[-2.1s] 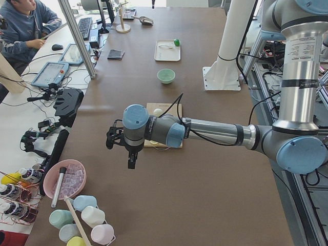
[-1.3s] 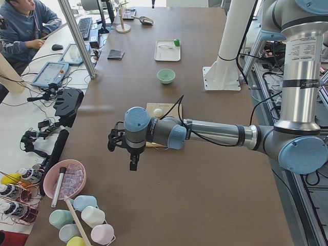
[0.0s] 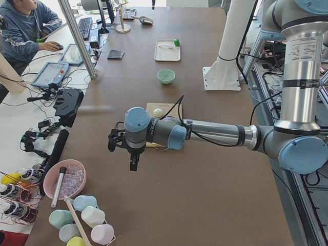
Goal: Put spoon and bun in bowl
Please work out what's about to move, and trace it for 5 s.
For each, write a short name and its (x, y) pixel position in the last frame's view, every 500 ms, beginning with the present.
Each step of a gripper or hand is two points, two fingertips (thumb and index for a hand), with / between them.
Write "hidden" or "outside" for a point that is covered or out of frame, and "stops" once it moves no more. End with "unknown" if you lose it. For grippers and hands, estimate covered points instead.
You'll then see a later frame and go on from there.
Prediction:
white spoon: (167, 46) (167, 46) (167, 46) (167, 46) (167, 46) (167, 46) (167, 47) (166, 49) (164, 52) (164, 60) (163, 68)
robot's left gripper: (134, 167)/(137, 149) (133, 166)/(137, 148) (130, 163)/(135, 145) (130, 163)/(135, 146) (131, 164)/(136, 147) (131, 165)/(136, 147) (131, 164)/(136, 147) (130, 163)/(135, 146) (130, 147)/(134, 131) (136, 126)/(137, 112) (140, 114)/(140, 102)
robot's right gripper: (154, 9)/(154, 6) (153, 9)/(153, 6) (153, 17)/(153, 14) (155, 35)/(156, 31) (161, 45)/(162, 41) (163, 47)/(163, 45) (164, 47)/(164, 45) (163, 46)/(164, 45) (160, 52)/(160, 51) (160, 59)/(162, 58) (159, 65)/(162, 63)

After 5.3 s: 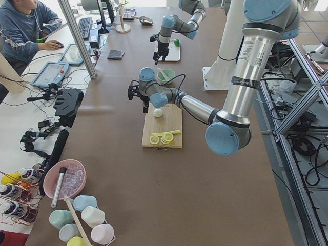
white round bun: (158, 112) (158, 112) (158, 112) (158, 109) (160, 91) (162, 73) (164, 76) (166, 79) stops
person's hand: (57, 48)/(62, 45) (57, 48)/(62, 45) (57, 48)/(62, 45) (57, 48)/(61, 45) (57, 48)/(61, 45) (57, 48)/(61, 45) (57, 48)/(61, 45) (57, 47)/(61, 45) (54, 45)/(58, 43) (52, 42)/(55, 42) (50, 39)/(52, 41)
robot's left gripper: (145, 113)/(145, 101) (155, 114)/(155, 103) (159, 117)/(160, 108) (159, 114)/(160, 110) (157, 97)/(157, 96) (164, 73)/(164, 72) (166, 75)/(165, 67) (152, 92)/(154, 81) (134, 122)/(140, 110) (123, 154)/(130, 138) (119, 160)/(125, 142)
robot's right gripper: (156, 65)/(163, 62) (152, 59)/(159, 56) (150, 57)/(158, 54) (150, 56)/(158, 53) (150, 48)/(158, 45) (150, 40)/(156, 36) (150, 38)/(156, 34) (153, 35)/(158, 31) (157, 25)/(159, 20) (158, 13)/(159, 8) (160, 9)/(161, 5)

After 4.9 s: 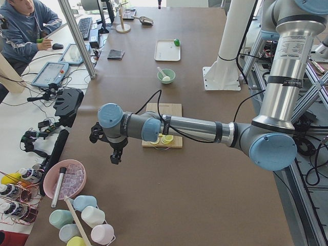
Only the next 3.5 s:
person's hand: (50, 39)/(52, 41) (50, 39)/(53, 41) (50, 40)/(53, 41) (51, 40)/(53, 42) (51, 41)/(54, 42) (55, 44)/(58, 44) (64, 42)/(69, 40) (80, 28)/(85, 25)
robot's left gripper: (120, 161)/(126, 144) (121, 165)/(126, 147) (131, 174)/(135, 156) (140, 173)/(144, 154) stops

